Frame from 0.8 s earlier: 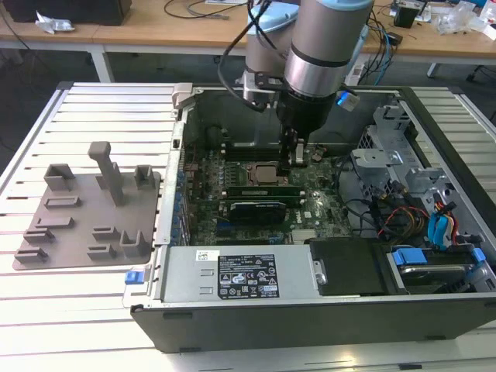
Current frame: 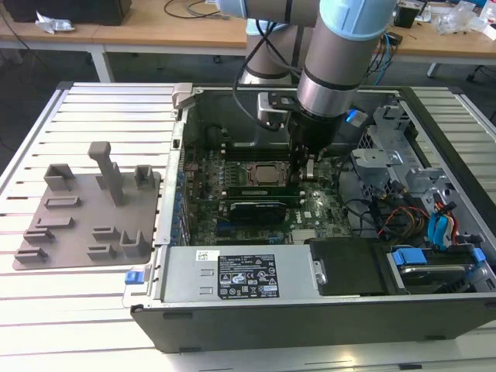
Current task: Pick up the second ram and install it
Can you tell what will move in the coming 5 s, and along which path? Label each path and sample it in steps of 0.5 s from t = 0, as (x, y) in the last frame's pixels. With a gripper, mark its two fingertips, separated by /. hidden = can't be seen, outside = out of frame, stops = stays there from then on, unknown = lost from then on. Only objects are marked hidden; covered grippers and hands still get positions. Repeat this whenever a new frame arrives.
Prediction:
robot gripper: (293, 187)/(293, 184) (281, 187)/(281, 183) (268, 187)/(268, 183) (256, 187)/(256, 183) (245, 188)/(245, 184) (239, 188)/(239, 185) (239, 188)/(239, 185) (244, 188)/(244, 185) (249, 188)/(249, 185) (255, 187)/(255, 184) (260, 187)/(260, 184)

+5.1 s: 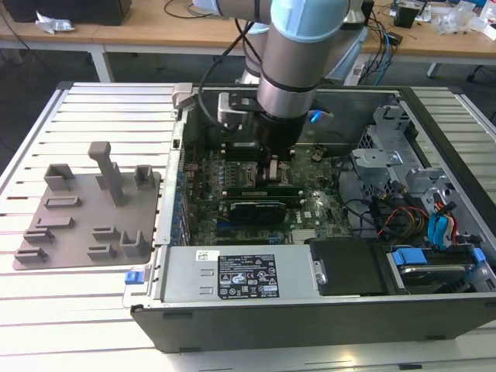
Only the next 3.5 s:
robot gripper: (261, 187)/(261, 184) (267, 187)/(267, 184) (273, 187)/(273, 184) (279, 187)/(279, 184) (274, 185)/(274, 182) (268, 184)/(268, 181) (263, 183)/(263, 179) (257, 181)/(257, 177)

